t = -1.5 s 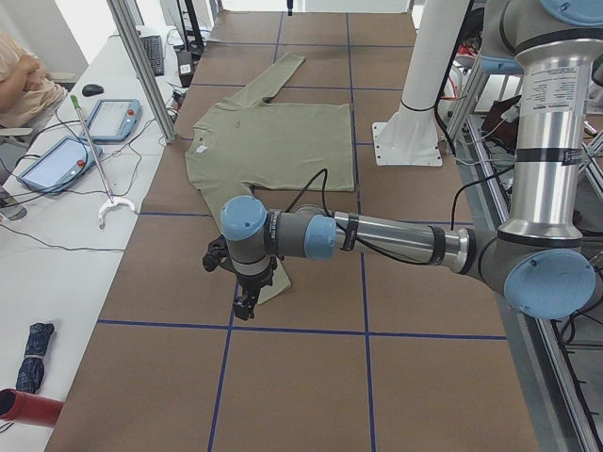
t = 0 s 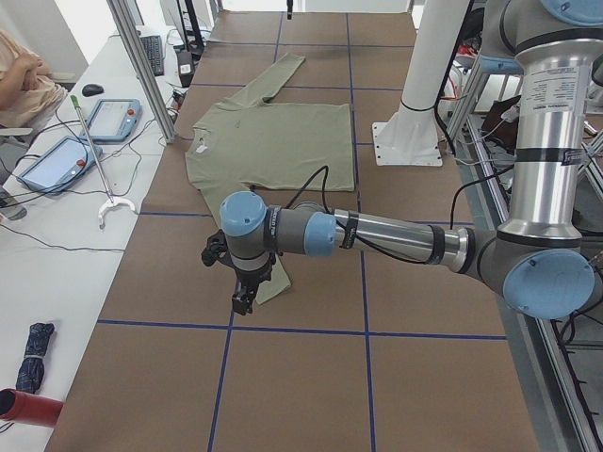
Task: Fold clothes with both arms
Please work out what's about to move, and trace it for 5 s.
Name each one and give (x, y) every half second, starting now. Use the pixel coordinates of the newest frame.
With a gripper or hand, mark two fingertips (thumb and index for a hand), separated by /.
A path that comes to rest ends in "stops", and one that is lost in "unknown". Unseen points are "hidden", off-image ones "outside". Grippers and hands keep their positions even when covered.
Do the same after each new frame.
hand on the left: (35, 59)/(40, 63) (33, 58)/(39, 62) (32, 57)/(37, 61) (34, 59)/(40, 62) (46, 69)/(53, 71) (58, 78)/(66, 80) (67, 86)/(76, 87) (66, 81)/(74, 83) (63, 64)/(71, 67) (59, 48)/(67, 50) (54, 36)/(62, 36)
hand on the right: (41, 65)/(49, 73) (41, 65)/(49, 73) (41, 65)/(50, 73) (41, 65)/(50, 73) (41, 65)/(50, 73) (41, 65)/(49, 73) (41, 65)/(49, 73) (47, 67)/(57, 73) (51, 69)/(61, 74) (46, 68)/(55, 74) (42, 68)/(50, 74)
robot's left gripper: (249, 310)/(267, 280) (256, 307)/(272, 277) (256, 302)/(272, 272) (253, 298)/(270, 269) (253, 294)/(271, 265) (253, 294)/(271, 265) (252, 293)/(270, 264) (252, 293)/(269, 264) (251, 291)/(269, 262) stops
robot's right gripper: (290, 21)/(290, 14) (292, 30)/(292, 23) (285, 38)/(285, 31) (285, 49)/(286, 43) (288, 54)/(289, 48) (288, 56)/(290, 50) (289, 57)/(290, 53) (289, 56)/(289, 56) (286, 52)/(286, 52) (279, 56)/(279, 56) (259, 80)/(260, 80)

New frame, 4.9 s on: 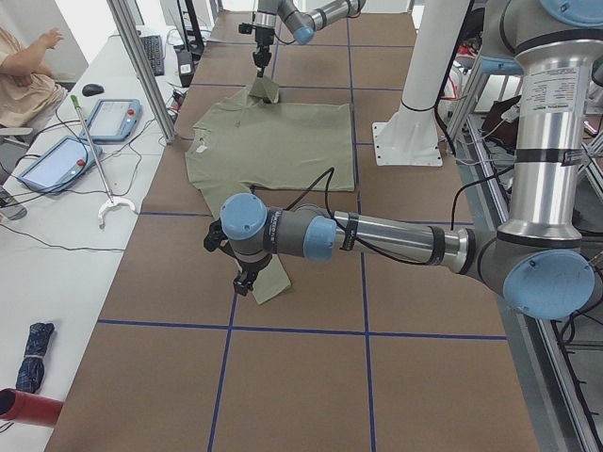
hand on the left: (55, 35)/(63, 35) (47, 41)/(55, 42) (39, 47)/(47, 50) (32, 51)/(40, 55) (31, 50)/(39, 55) (39, 53)/(47, 59) (46, 57)/(55, 63) (56, 51)/(65, 57) (66, 38)/(76, 41) (68, 35)/(78, 38) (67, 33)/(77, 34)
hand on the right: (42, 68)/(50, 74) (42, 66)/(48, 74) (42, 65)/(47, 74) (41, 64)/(45, 74) (40, 63)/(44, 73) (41, 63)/(46, 73) (43, 62)/(47, 73) (49, 52)/(56, 60) (59, 33)/(70, 37) (60, 32)/(73, 34) (59, 30)/(71, 30)
robot's left gripper: (250, 287)/(268, 258) (252, 284)/(269, 255) (252, 284)/(269, 254) (251, 283)/(268, 254) (250, 282)/(265, 251) (250, 290)/(261, 258) (253, 305)/(263, 275) (254, 309)/(262, 282) (257, 303)/(264, 281) (258, 307)/(263, 286) (259, 307)/(264, 288)
robot's right gripper: (262, 77)/(262, 77) (249, 120)/(250, 120) (255, 148)/(255, 148) (248, 153)/(249, 153) (241, 155)/(246, 153) (241, 143)/(254, 141) (250, 113)/(262, 111) (262, 85)/(272, 84) (265, 76)/(276, 75) stops

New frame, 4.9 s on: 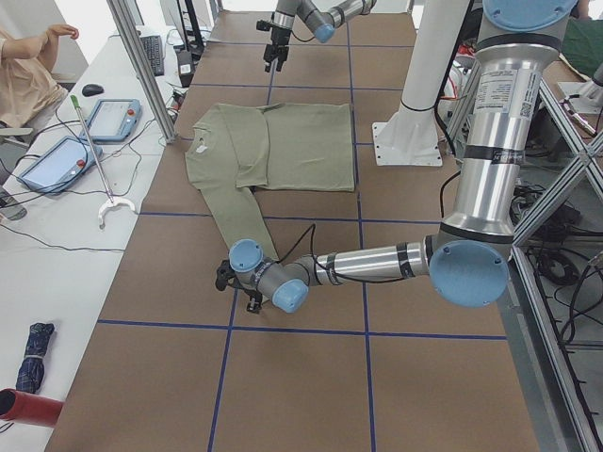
olive green long-sleeve shirt: (262, 164) (263, 162) (263, 160) (264, 158) (266, 154) (268, 149) stops
hand on the left: (68, 33)/(78, 35) (58, 30)/(67, 27) (49, 26)/(56, 19) (39, 23)/(45, 11) (26, 21)/(31, 11) (13, 20)/(16, 11) (6, 19)/(8, 10) (6, 19)/(6, 10) (8, 18)/(8, 9) (13, 18)/(14, 8) (21, 20)/(24, 8)
hand on the right: (60, 30)/(73, 31) (47, 27)/(57, 24) (34, 25)/(42, 17) (20, 22)/(27, 11) (17, 22)/(21, 11) (14, 22)/(15, 13) (12, 22)/(12, 13) (11, 22)/(11, 13) (13, 21)/(13, 12) (18, 18)/(19, 9) (25, 15)/(28, 3)
robot's left gripper: (259, 307)/(263, 288) (260, 303)/(264, 288) (262, 282)/(262, 281) (260, 235)/(260, 234) (254, 159)/(254, 159) (257, 100)/(256, 100) (262, 93)/(262, 92) (265, 97)/(265, 96) (267, 95)/(266, 90) (278, 97)/(274, 78) (294, 107)/(291, 87)
robot's right gripper: (268, 73)/(278, 73) (268, 73)/(278, 72) (268, 72)/(278, 72) (270, 71)/(280, 70) (275, 66)/(282, 63) (279, 56)/(285, 52) (282, 46)/(287, 41) (283, 42)/(287, 38) (283, 42)/(288, 38) (283, 41)/(288, 37) (294, 55)/(301, 53)

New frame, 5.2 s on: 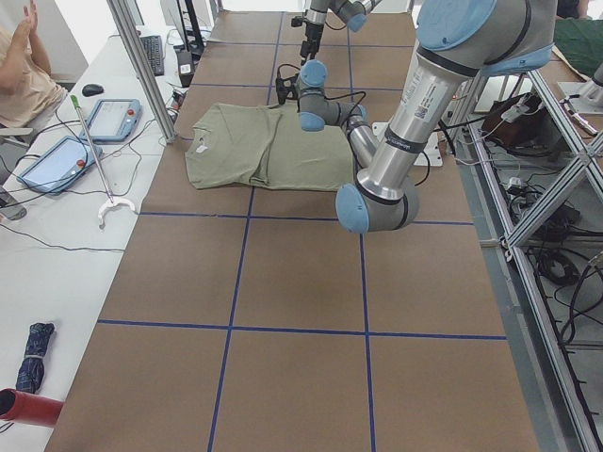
robot's left gripper: (299, 112)/(297, 91) (307, 117)/(305, 96) (307, 117)/(305, 96) (307, 119)/(304, 98) (307, 121)/(305, 99) (307, 122)/(305, 100) (309, 123)/(306, 101) (314, 137)/(311, 115) (323, 159)/(318, 138) (341, 184)/(335, 166) (352, 190)/(346, 175)
robot's right gripper: (304, 68)/(311, 64) (328, 91)/(336, 87) (338, 100)/(346, 96) (343, 106)/(351, 101) (343, 108)/(351, 103) (345, 108)/(349, 105) (347, 106)/(347, 106) (349, 104)/(349, 104) (353, 103)/(353, 103) (349, 100)/(350, 100) (348, 99)/(348, 99)

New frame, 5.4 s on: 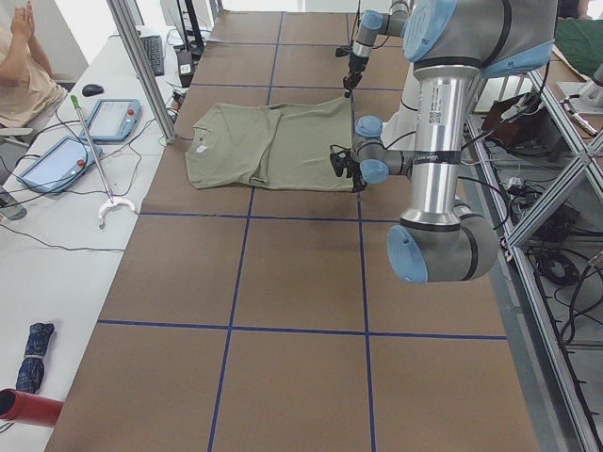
olive green long-sleeve shirt: (271, 146) (271, 146) (272, 144) (272, 143) (274, 141) (283, 138) (277, 139) (266, 141) (257, 142) (252, 142) (251, 143)
hand on the left: (15, 19)/(21, 7) (12, 12)/(16, 1) (10, 15)/(13, 3) (9, 20)/(11, 6) (8, 23)/(9, 9) (5, 16)/(9, 4) (7, 15)/(11, 2) (9, 14)/(14, 1) (12, 16)/(21, 6) (10, 13)/(19, 6) (7, 9)/(12, 1)
robot's left gripper: (354, 192)/(349, 178) (355, 192)/(350, 181) (354, 191)/(350, 183) (353, 182)/(353, 181) (361, 163)/(361, 162) (376, 145)/(376, 144) (353, 135)/(353, 134) (306, 140)/(306, 139) (264, 149)/(264, 148) (233, 161)/(233, 161) (219, 173)/(219, 172)
robot's right gripper: (346, 98)/(347, 98) (344, 97)/(344, 96) (343, 96)/(344, 96) (342, 95)/(343, 95) (354, 91)/(354, 90) (360, 80)/(360, 80) (338, 72)/(338, 71) (304, 72)/(305, 72) (269, 74)/(269, 74) (242, 87)/(242, 87) (235, 94)/(235, 94)

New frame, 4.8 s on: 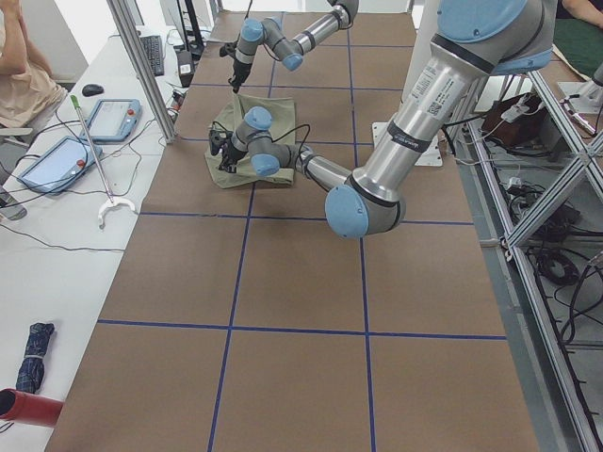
olive green long-sleeve shirt: (251, 142) (251, 143) (251, 143) (251, 143) (251, 143) (251, 143) (251, 143) (251, 143) (251, 143) (262, 138) (276, 130)
hand on the left: (5, 6)/(9, 0) (11, 14)/(16, 3) (9, 13)/(13, 2) (6, 12)/(9, 0) (5, 14)/(9, 2) (5, 17)/(9, 3) stops
robot's left gripper: (222, 169)/(222, 168) (217, 178)/(217, 177) (217, 178)/(217, 177) (218, 180)/(217, 169) (223, 170)/(223, 156) (226, 169)/(226, 156) (227, 168)/(226, 154) (226, 167)/(226, 154) (226, 167)/(226, 154) (226, 163)/(226, 149) (244, 143)/(244, 129)
robot's right gripper: (236, 93)/(236, 92) (235, 95)/(235, 94) (234, 95)/(235, 95) (232, 96)/(237, 93) (252, 94)/(258, 90) (272, 96)/(280, 92) (282, 101)/(290, 97) (284, 103)/(293, 98) (287, 103)/(290, 101) (292, 98)/(292, 98) (322, 87)/(322, 87)

